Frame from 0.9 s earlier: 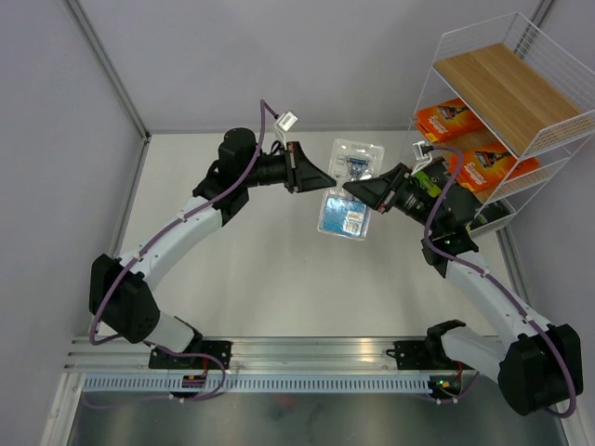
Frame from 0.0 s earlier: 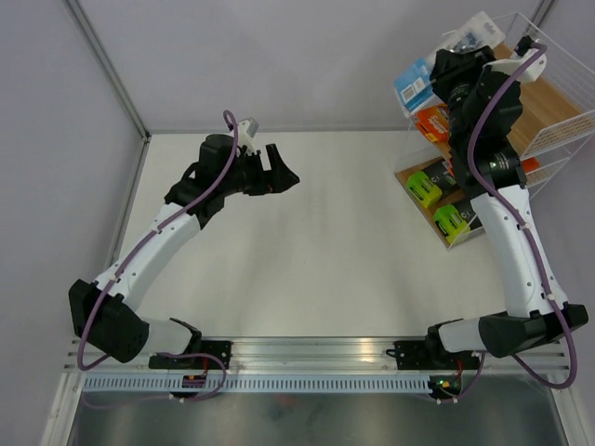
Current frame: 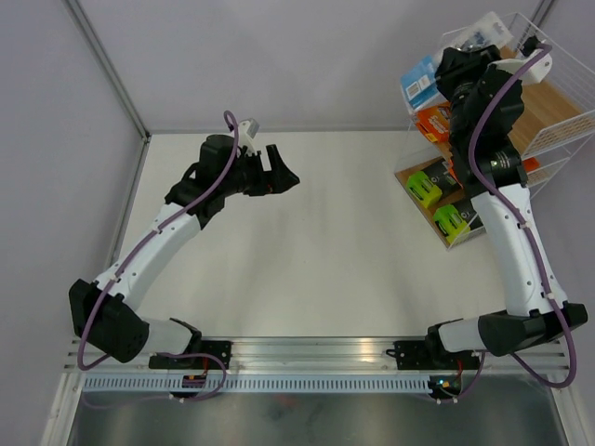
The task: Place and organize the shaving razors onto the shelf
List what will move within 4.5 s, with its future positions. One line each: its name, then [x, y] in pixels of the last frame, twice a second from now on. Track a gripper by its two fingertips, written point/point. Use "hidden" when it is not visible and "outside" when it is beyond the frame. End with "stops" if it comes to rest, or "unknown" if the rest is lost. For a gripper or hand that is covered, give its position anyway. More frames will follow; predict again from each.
blue razor in clear blister pack: [456, 61] [504, 68] [522, 72] [523, 72] [524, 73] [516, 84] stops
robot's left gripper: [273, 182]/[297, 179] [273, 189]/[297, 187] [276, 191]/[299, 188] [280, 196]/[303, 194] [280, 196]/[303, 194] [277, 194]/[301, 191] [223, 172]/[247, 163] [199, 214]/[225, 206] [192, 249]/[212, 239] [197, 255]/[216, 244]
robot's right gripper: [451, 50]/[456, 55] [527, 53]/[528, 62] [545, 56]/[546, 71] [516, 50]/[515, 87] [543, 22]/[529, 62] [497, 7]/[498, 43] [446, 65]/[471, 78] [378, 195]/[402, 186] [389, 245]/[408, 238] [386, 247]/[404, 247]

